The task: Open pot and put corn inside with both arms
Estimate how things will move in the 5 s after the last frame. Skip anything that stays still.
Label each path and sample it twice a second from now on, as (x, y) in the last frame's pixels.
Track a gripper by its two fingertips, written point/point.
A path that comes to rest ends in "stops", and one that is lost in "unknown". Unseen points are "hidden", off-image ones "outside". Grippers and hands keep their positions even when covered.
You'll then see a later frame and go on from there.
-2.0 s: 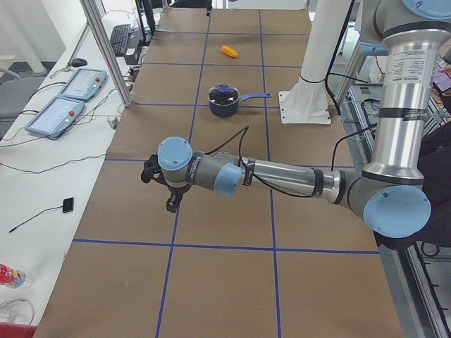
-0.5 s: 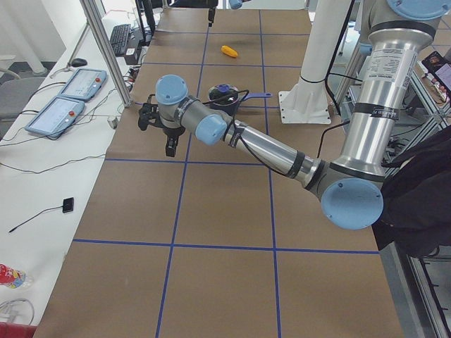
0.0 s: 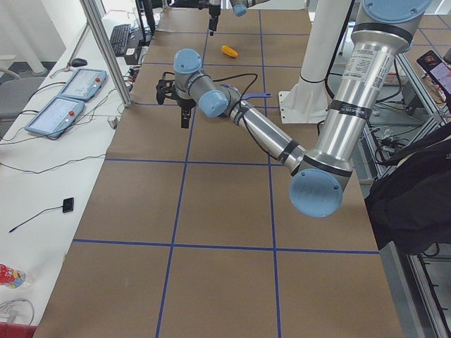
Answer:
yellow corn cob: (229, 51) (229, 51) hidden hidden hidden hidden hidden hidden (221, 44) (218, 43) (216, 43)
robot's left gripper: (185, 129)/(187, 110) (196, 110)/(196, 93) (206, 94)/(206, 79) (211, 88)/(210, 74) (215, 86)/(214, 73) (216, 87)/(216, 74) (217, 90)/(217, 78) (221, 93)/(221, 82) (222, 96)/(222, 85) (222, 94)/(222, 86) (220, 91)/(221, 83)
robot's right gripper: (213, 36)/(215, 32) (223, 44)/(226, 38) (230, 48)/(232, 41) (231, 51)/(233, 44) (228, 54)/(230, 48) (228, 55)/(229, 50) (228, 54)/(229, 51) (225, 50)/(226, 48) (220, 45)/(221, 43) (218, 44)/(219, 42) (216, 44)/(217, 42)

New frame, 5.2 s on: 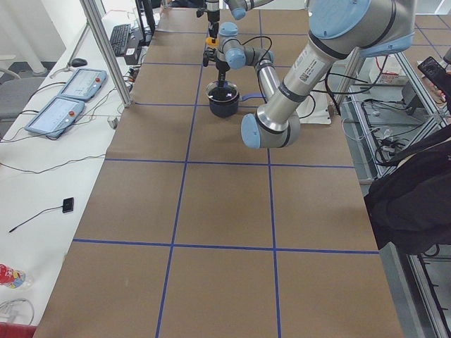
glass pot lid with blue knob: (221, 91) (215, 107) (209, 123) (207, 143) (209, 164) (212, 179) (215, 185) (217, 188) (216, 192) stops
yellow corn cob: (215, 42) (215, 50) (214, 57) (217, 66) (222, 77) (225, 85) (226, 90) (224, 98) stops
robot's left gripper: (219, 90)/(220, 82) (213, 99)/(216, 91) (207, 119)/(211, 111) (199, 145)/(205, 136) (202, 166)/(208, 157) (208, 179)/(214, 169) (211, 184)/(217, 174) (212, 187)/(218, 176) (212, 191)/(218, 180) (210, 192)/(216, 182) (209, 192)/(216, 180)
robot's right gripper: (213, 44)/(215, 42) (209, 47)/(211, 45) (210, 59)/(212, 56) (215, 71)/(218, 69) (221, 80)/(223, 78) (223, 88)/(225, 85) (224, 93)/(226, 89) (222, 93)/(225, 89) (215, 88)/(220, 81) (210, 81)/(215, 74) (209, 79)/(215, 72)

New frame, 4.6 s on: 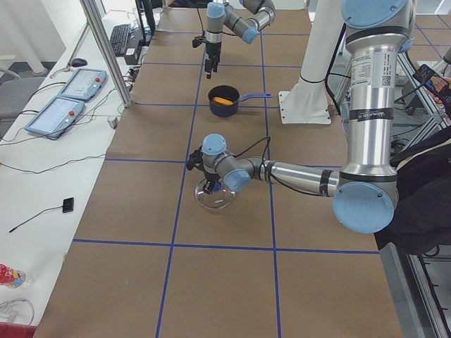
robot's left gripper: (210, 192)/(216, 182) (209, 192)/(216, 180) (203, 187)/(212, 172) (183, 192)/(195, 176) (170, 218)/(185, 200) (166, 234)/(181, 214) (163, 247)/(178, 226) (160, 252)/(174, 229) (160, 250)/(174, 227) stops
robot's right gripper: (209, 80)/(215, 74) (209, 78)/(214, 72) (202, 68)/(207, 62) (193, 47)/(196, 41) (195, 29)/(196, 24) (201, 24)/(201, 18) (205, 13)/(205, 8) (206, 11)/(208, 6) (207, 12)/(209, 7) (207, 12)/(209, 7) (212, 12)/(214, 7)

